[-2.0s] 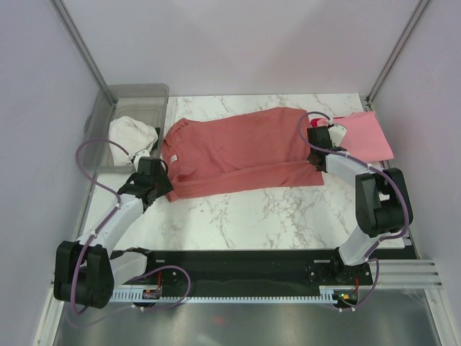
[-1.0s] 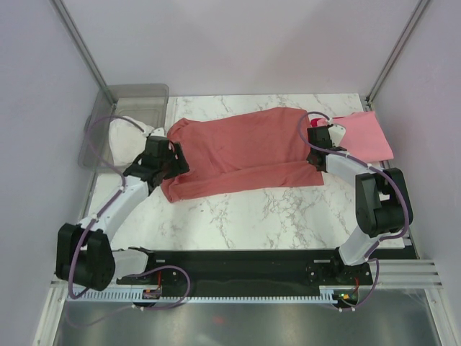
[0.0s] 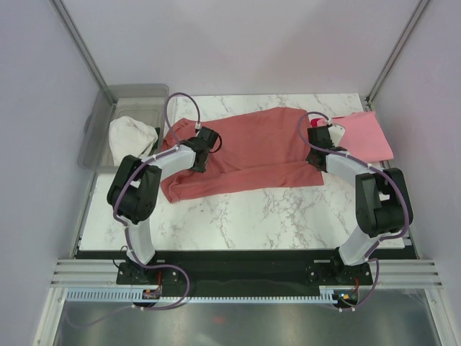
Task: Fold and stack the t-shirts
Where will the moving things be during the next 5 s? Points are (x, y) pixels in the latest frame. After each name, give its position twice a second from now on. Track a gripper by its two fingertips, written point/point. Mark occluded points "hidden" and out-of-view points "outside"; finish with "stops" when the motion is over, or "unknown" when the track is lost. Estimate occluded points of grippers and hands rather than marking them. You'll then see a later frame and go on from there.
robot's left gripper: (188, 167)/(195, 169) (187, 163)/(187, 163) (179, 153)/(179, 153) (172, 155)/(172, 155) (164, 145)/(164, 145) (166, 132)/(167, 132) (157, 137)/(179, 128) (168, 169)/(187, 159) (170, 189)/(189, 181) (173, 198)/(189, 187) (173, 204)/(181, 191)
robot's right gripper: (317, 161)/(317, 161) (317, 161)/(317, 161) (319, 154)/(319, 154) (320, 150)/(320, 150) (320, 148)/(320, 148) (313, 147)/(318, 149) (316, 164)/(327, 170) (314, 172)/(322, 180) (328, 175)/(328, 175) (331, 186)/(331, 186) (330, 187)/(330, 187)

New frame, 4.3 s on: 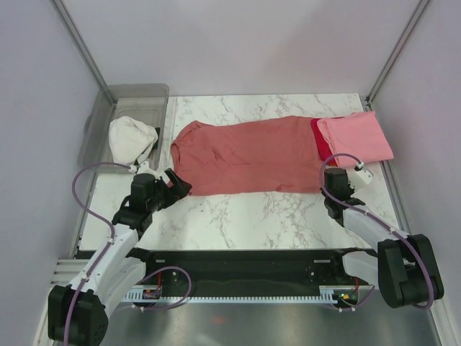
salmon red t-shirt: (246, 156) (246, 156) (246, 156) (246, 157) (246, 158) (246, 152) (247, 152) (248, 161) (248, 168) (249, 170) (245, 88)
robot's left gripper: (172, 195)/(190, 185) (173, 202)/(184, 190) (173, 200)/(177, 190) (169, 190)/(169, 190) (158, 187)/(158, 187) (162, 181)/(162, 181) (156, 167)/(156, 167) (155, 180)/(155, 180) (113, 146)/(113, 146) (123, 109)/(123, 109) (108, 32)/(108, 32)
robot's right gripper: (331, 186)/(331, 186) (330, 187)/(330, 187) (330, 187)/(330, 187) (330, 185)/(330, 185) (332, 187)/(332, 187) (332, 175)/(332, 175) (336, 166)/(336, 166) (337, 178)/(337, 178) (375, 137)/(375, 137) (376, 104)/(376, 104) (385, 30)/(385, 30)

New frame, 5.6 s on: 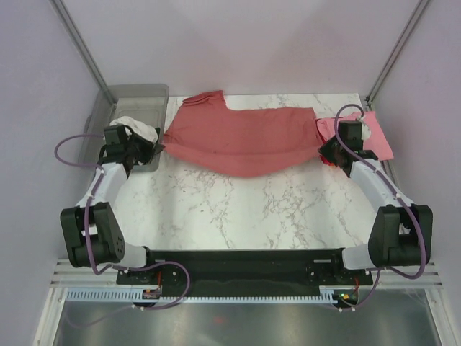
salmon red t-shirt: (240, 138) (241, 151) (241, 160) stops
robot's left gripper: (162, 146)/(162, 146) (161, 172)/(161, 172) (152, 207)/(164, 190) (153, 186)/(168, 172) (158, 176)/(172, 165) (161, 177)/(174, 167) (162, 175)/(174, 166) (167, 170)/(176, 164) (176, 161)/(186, 157) (179, 165)/(183, 164) (180, 161)/(180, 161)
robot's right gripper: (321, 150)/(321, 150) (325, 178)/(325, 178) (323, 190)/(336, 200) (308, 174)/(316, 177) (240, 167)/(248, 168) (211, 171)/(220, 172) (214, 172)/(214, 172) (215, 167)/(215, 167) (214, 165)/(214, 165) stops

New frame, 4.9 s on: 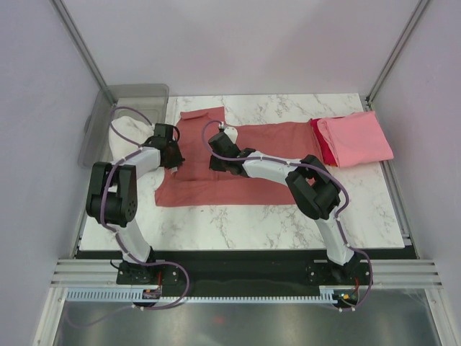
robot's left gripper: (180, 163)/(180, 163) (180, 153)/(180, 153) (178, 160)/(178, 160) (173, 163)/(178, 161) (175, 161)/(182, 159) (176, 163)/(181, 162) (179, 164)/(179, 164) (178, 156)/(178, 156) (178, 155)/(178, 155) (179, 164)/(179, 164) (173, 161)/(177, 159)

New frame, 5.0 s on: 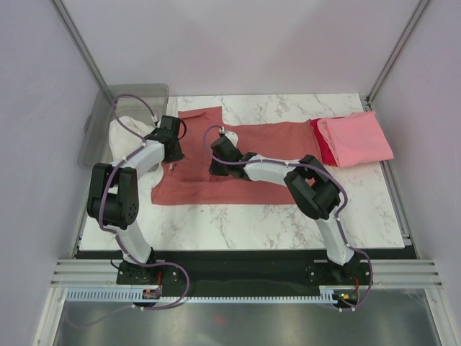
robot's left gripper: (172, 160)/(177, 158) (172, 160)/(178, 158) (173, 164)/(180, 162) (177, 167)/(177, 167) (176, 162)/(176, 162) (178, 158)/(178, 158) (179, 152)/(179, 152) (181, 149)/(181, 149) (174, 152)/(185, 150) (174, 146)/(197, 141) (174, 188)/(196, 183)
robot's right gripper: (211, 169)/(215, 170) (213, 170)/(213, 170) (213, 169)/(213, 169) (213, 169)/(213, 169) (213, 167)/(213, 167) (214, 163)/(214, 163) (217, 162)/(217, 162) (220, 157)/(221, 157) (222, 157)/(226, 157) (277, 153)/(283, 154) (296, 182)/(301, 183)

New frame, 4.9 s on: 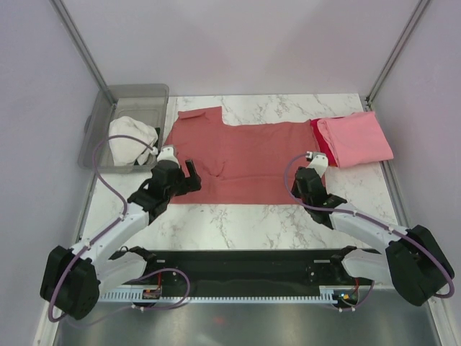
robot's left gripper: (177, 183)/(199, 178) (171, 186)/(192, 179) (173, 186)/(193, 179) (175, 185)/(195, 178) (174, 184)/(194, 177) (168, 196)/(186, 185) (165, 206)/(183, 193) (163, 212)/(180, 197) (162, 215)/(179, 199) (163, 215)/(177, 199) (160, 214)/(170, 197)
robot's right gripper: (294, 182)/(300, 183) (298, 178)/(309, 182) (300, 179)/(313, 184) (298, 177)/(316, 185) (299, 177)/(316, 184) (305, 194)/(315, 204) (309, 199)/(320, 212) (315, 200)/(325, 212) (319, 206)/(319, 206) (323, 209)/(327, 213) (316, 200)/(321, 207)

